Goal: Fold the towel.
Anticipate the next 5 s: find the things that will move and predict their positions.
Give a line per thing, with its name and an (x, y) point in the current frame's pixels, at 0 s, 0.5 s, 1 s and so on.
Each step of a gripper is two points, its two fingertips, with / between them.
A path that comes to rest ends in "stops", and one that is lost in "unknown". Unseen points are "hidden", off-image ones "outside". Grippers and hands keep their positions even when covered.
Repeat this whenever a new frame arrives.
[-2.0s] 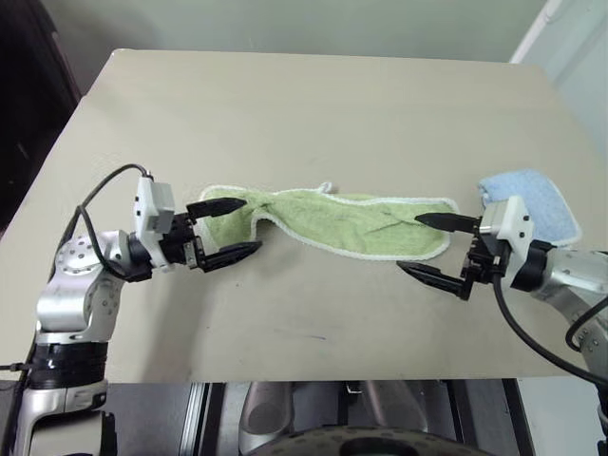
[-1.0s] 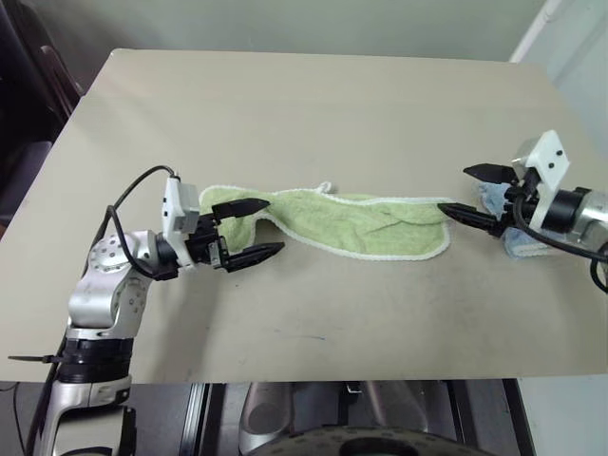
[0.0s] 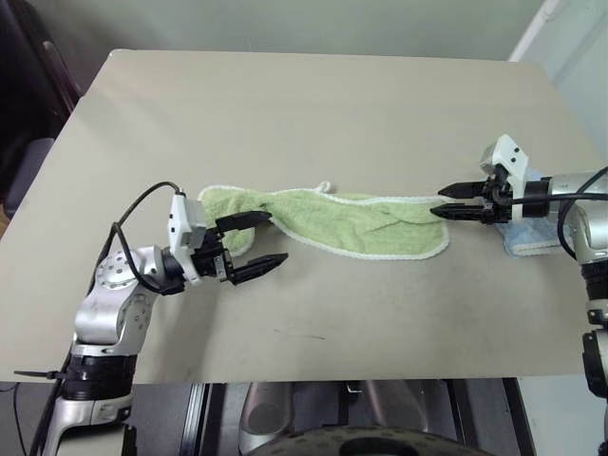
green towel with white trim: (331, 222) (333, 222) (342, 218) (353, 211) (366, 193) (373, 175) (374, 182) (371, 177) (352, 149) (333, 122) (299, 52)
left gripper: (273, 215)/(289, 256) (269, 203)/(287, 244) (247, 163)/(271, 200) (218, 150)/(244, 180) (206, 152)/(232, 179) (213, 165)/(240, 189) (226, 172)/(249, 193) (229, 168)/(242, 185) (203, 117)/(210, 127) (176, 66)/(178, 69) (125, 0)/(129, 2)
right gripper: (438, 192)/(429, 210) (441, 191)/(436, 198) (442, 177)/(439, 179) (442, 152)/(438, 155) (446, 111)/(443, 114) (452, 84)/(449, 88) (448, 95)/(444, 100) (453, 91)/(450, 96) (473, 62)/(470, 66) (493, 32)/(490, 36) (485, 0)/(483, 2)

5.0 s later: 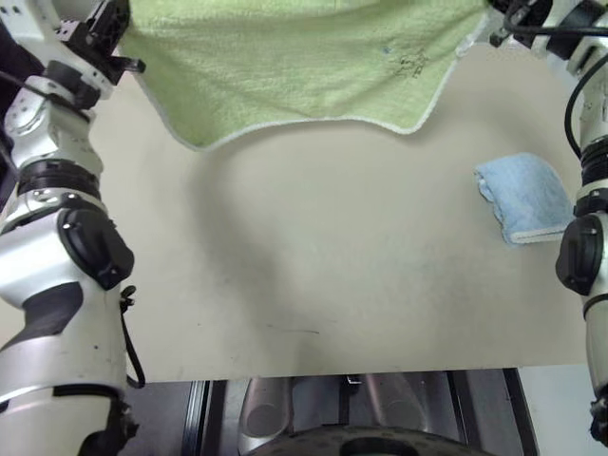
green towel with white trim: (299, 52) (293, 179) (290, 228) (295, 254) (283, 255) (283, 244) (280, 239) (282, 236) stops
left gripper: (125, 0)/(129, 2) (149, 136)/(151, 140) (152, 227)/(154, 230) (150, 255)/(152, 257) (140, 231)/(142, 234) (143, 211)/(145, 213) (148, 205)/(149, 207) (154, 202)/(160, 205) (157, 201)/(171, 208) (158, 199)/(181, 213) (151, 202)/(173, 221)
right gripper: (485, 0)/(483, 2) (448, 167)/(445, 170) (434, 251)/(431, 255) (443, 299)/(439, 303) (442, 298)/(438, 301) (438, 239)/(435, 242) (422, 222)/(419, 225) (415, 210)/(410, 216) (414, 209)/(406, 222) (412, 201)/(398, 227) (408, 218)/(399, 228)

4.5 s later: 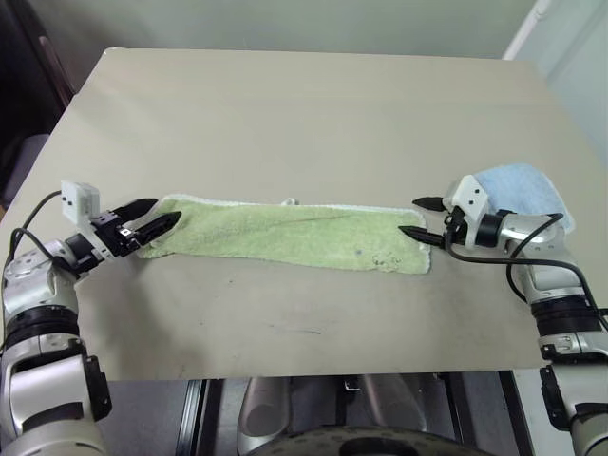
green towel with white trim: (286, 236) (286, 236) (286, 236) (286, 236) (289, 237) (291, 237) (291, 236) (299, 240) (325, 247) (346, 247) (343, 245)
left gripper: (158, 199)/(181, 213) (151, 202)/(173, 221) (144, 204)/(164, 230) (186, 238)/(199, 272) (219, 228)/(230, 272) (237, 221)/(243, 268) (240, 226)/(248, 271) (244, 224)/(251, 269) (247, 223)/(254, 267) stops
right gripper: (412, 201)/(398, 227) (408, 218)/(399, 228) (404, 234)/(401, 228) (383, 285)/(382, 271) (392, 281)/(389, 260) (401, 282)/(397, 259) (416, 274)/(412, 239) (426, 274)/(421, 257) (457, 281)/(452, 272) (481, 266)/(478, 259) (469, 245)/(466, 239)

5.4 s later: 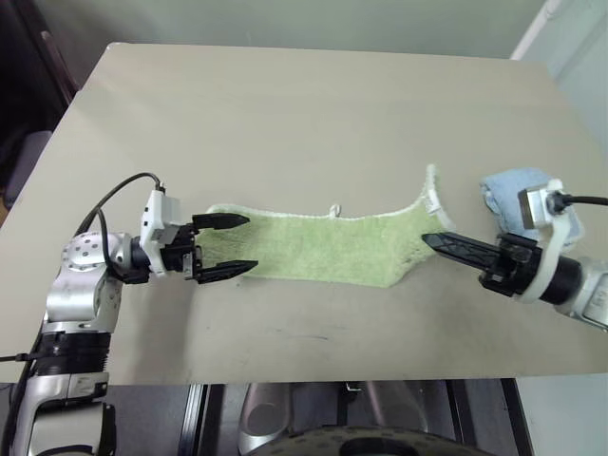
green towel with white trim: (327, 243) (304, 241) (295, 241) (291, 238) (290, 240) (288, 242) stops
left gripper: (250, 219)/(258, 262) (253, 218)/(261, 260) (253, 220)/(262, 263) (254, 218)/(265, 260) (255, 223)/(266, 266) (253, 219)/(264, 261) (277, 217)/(283, 260) (298, 229)/(300, 270) (294, 241)/(296, 285) (287, 249)/(292, 295) (284, 256)/(291, 303)
right gripper: (424, 238)/(421, 236) (355, 259)/(353, 257) (334, 262)/(333, 260) (323, 253)/(321, 254) (321, 247)/(313, 254) (320, 215)/(311, 251) (347, 236)/(335, 269) (351, 243)/(337, 275) (330, 224)/(317, 257) (314, 215)/(298, 243) (306, 212)/(287, 238)

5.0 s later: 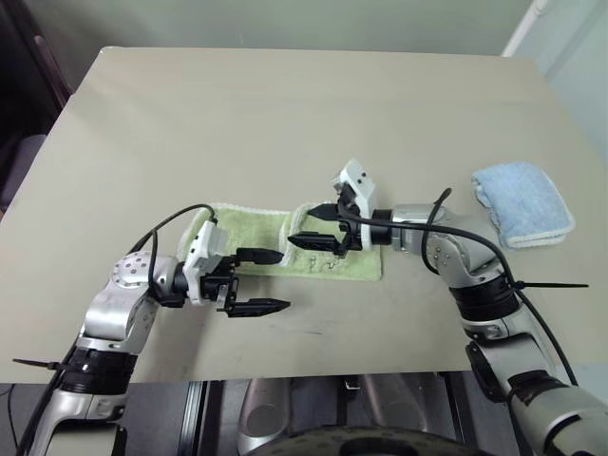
left gripper: (284, 256)/(291, 303) (279, 256)/(282, 301) (243, 215)/(254, 256) (285, 227)/(291, 248) (327, 238)/(328, 241) (327, 259)/(327, 262) (291, 212)/(292, 215) (243, 223)/(247, 222) (195, 252)/(201, 247) (167, 277)/(181, 256) (186, 267)/(198, 240)
right gripper: (306, 212)/(287, 238) (302, 222)/(281, 249) (305, 199)/(284, 229) (323, 209)/(312, 226) (340, 219)/(339, 222) (346, 234)/(345, 236) (350, 223)/(348, 225) (341, 219)/(336, 235) (328, 217)/(319, 251) (323, 215)/(311, 258) (331, 214)/(315, 255)

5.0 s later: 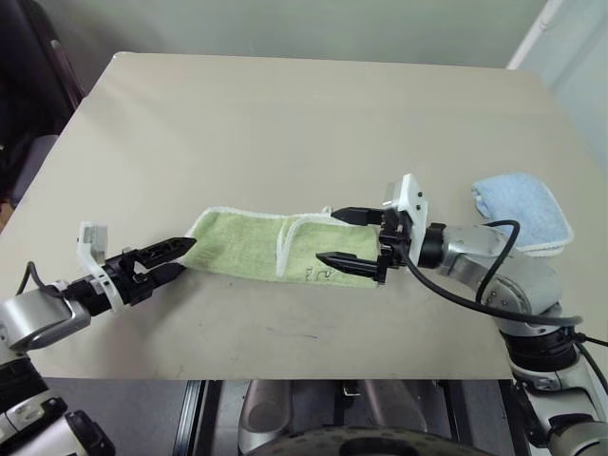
green towel with white trim: (280, 248) (282, 248) (290, 245) (312, 243) (330, 247) (343, 250) stops
left gripper: (186, 267)/(198, 240) (201, 261)/(207, 249) (223, 231)/(226, 227) (283, 231)/(284, 228) (339, 252)/(341, 250) (377, 266)/(379, 264) (380, 253)/(385, 256) (348, 200)/(361, 215) (329, 204)/(330, 208) (328, 220)/(329, 225) (327, 235)/(329, 242)
right gripper: (331, 214)/(315, 255) (337, 212)/(320, 253) (350, 210)/(332, 250) (374, 206)/(351, 243) (391, 206)/(364, 240) (400, 206)/(371, 239) (401, 205)/(372, 236) (390, 202)/(370, 224) (358, 205)/(357, 207) (357, 216)/(356, 219) (355, 227)/(354, 230)

